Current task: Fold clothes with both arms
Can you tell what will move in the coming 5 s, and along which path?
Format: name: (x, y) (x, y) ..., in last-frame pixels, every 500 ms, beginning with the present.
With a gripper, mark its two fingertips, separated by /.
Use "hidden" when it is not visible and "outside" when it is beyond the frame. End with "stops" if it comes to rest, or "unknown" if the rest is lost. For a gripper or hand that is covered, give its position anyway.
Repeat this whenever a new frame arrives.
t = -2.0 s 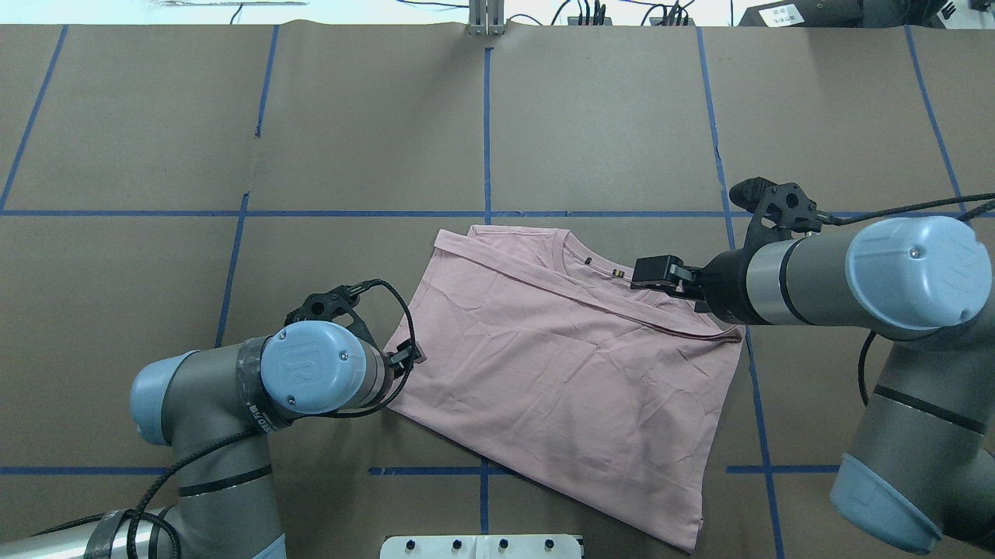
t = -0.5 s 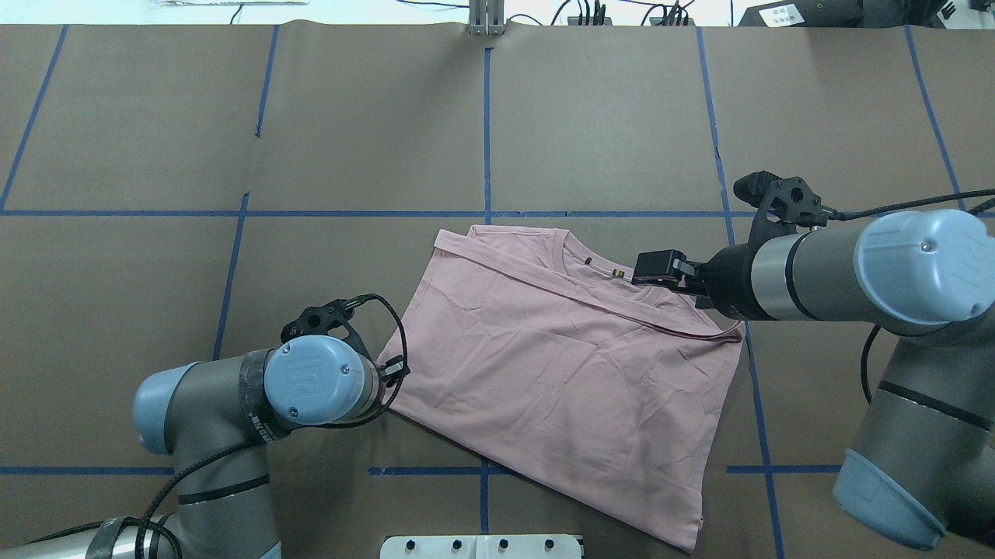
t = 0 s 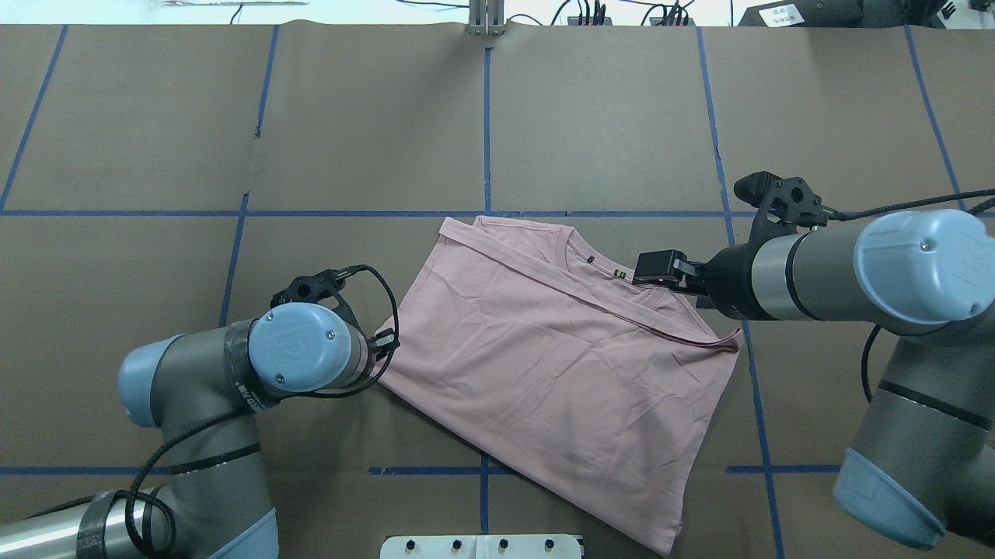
pink shirt: (561, 368) (523, 345) (492, 323) (473, 293) (464, 274) stops
robot's left gripper: (364, 360)/(365, 359) (344, 274)/(345, 274) (341, 177)/(341, 177) (375, 128)/(375, 128) (370, 116)/(392, 110) (349, 143)/(399, 126) (322, 246)/(373, 216) (342, 383)/(390, 345) (344, 429)/(392, 388) (338, 433)/(386, 393) (332, 433)/(376, 396)

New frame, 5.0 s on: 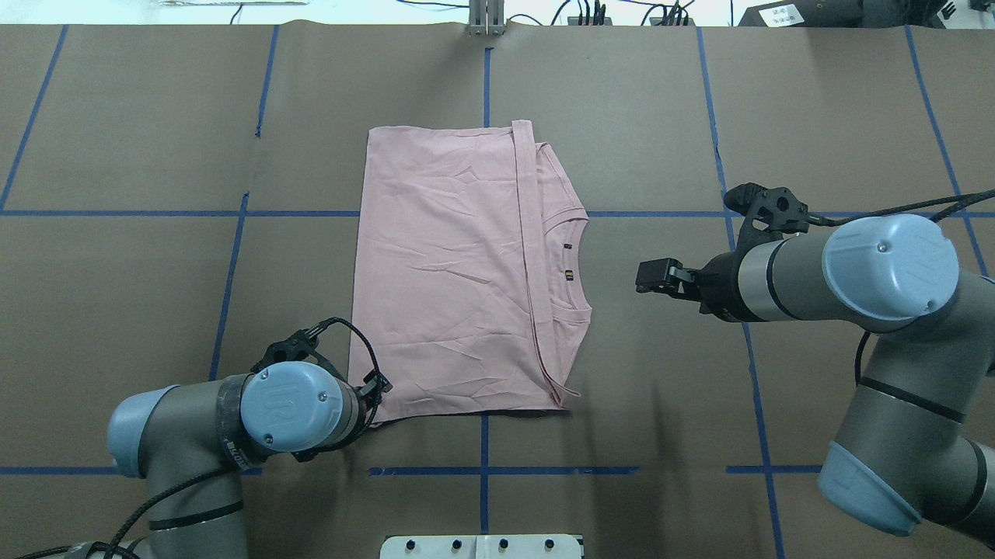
robot's left gripper: (332, 433)/(376, 396) (351, 421)/(366, 407) (360, 415)/(361, 414) (363, 412)/(364, 411) stops
robot's right gripper: (641, 286)/(699, 305) (642, 285)/(699, 305) (641, 286)/(699, 305) (592, 298)/(653, 319) (546, 339)/(602, 368) (516, 360)/(567, 390) (519, 365)/(569, 395) (521, 367)/(570, 397) (531, 377)/(552, 389) (538, 382)/(539, 383) (550, 385)/(552, 386)

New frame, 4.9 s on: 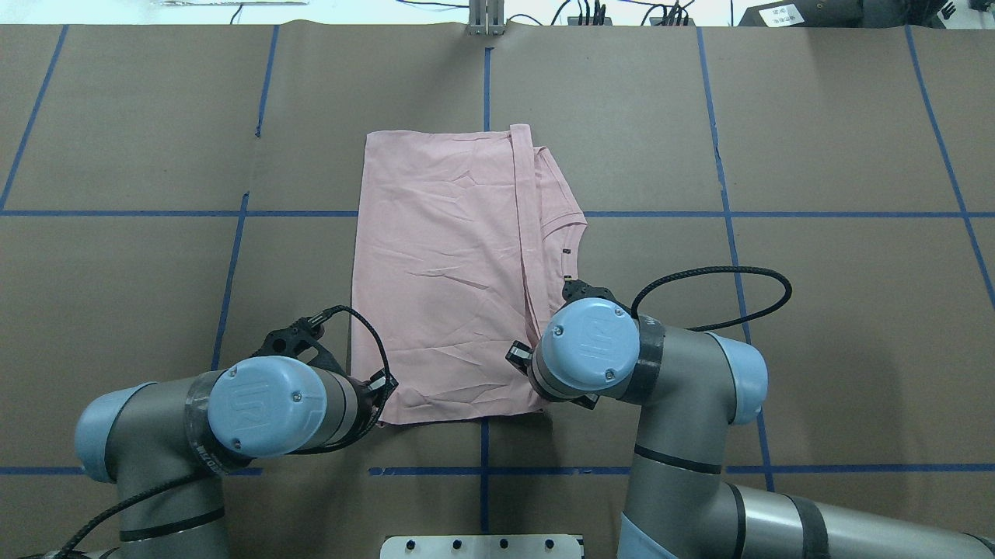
pink shirt: (462, 278) (465, 307) (456, 342) (458, 317) (460, 293) (459, 275) (459, 258) stops
robot's left gripper: (370, 409)/(371, 408) (368, 447)/(369, 447) (361, 488)/(362, 487) (358, 424)/(359, 423) (366, 330)/(367, 329) (345, 171)/(349, 169) (318, 152)/(359, 124) (292, 133)/(339, 103) (208, 96)/(259, 72) (177, 88)/(229, 65) (174, 90)/(226, 66)
robot's right gripper: (545, 382)/(546, 383) (549, 409)/(550, 410) (546, 429)/(548, 430) (549, 356)/(550, 358) (531, 284)/(533, 285) (518, 172)/(521, 175) (504, 113)/(543, 142) (508, 125)/(560, 145) (498, 178)/(556, 180) (476, 237)/(531, 226) (504, 210)/(555, 193)

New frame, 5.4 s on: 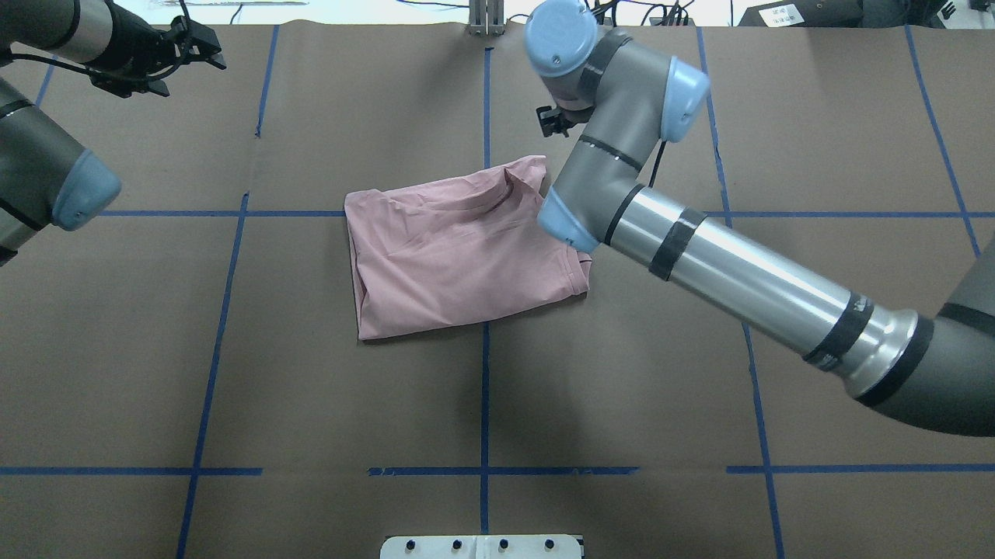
robot's left gripper: (170, 88)/(222, 64) (124, 62)/(181, 40) outside/(53, 31) outside outside outside outside outside stops
robot's right gripper: (569, 133)/(621, 115) (696, 84)/(753, 71) (908, 97)/(965, 89) outside outside outside outside outside outside stops

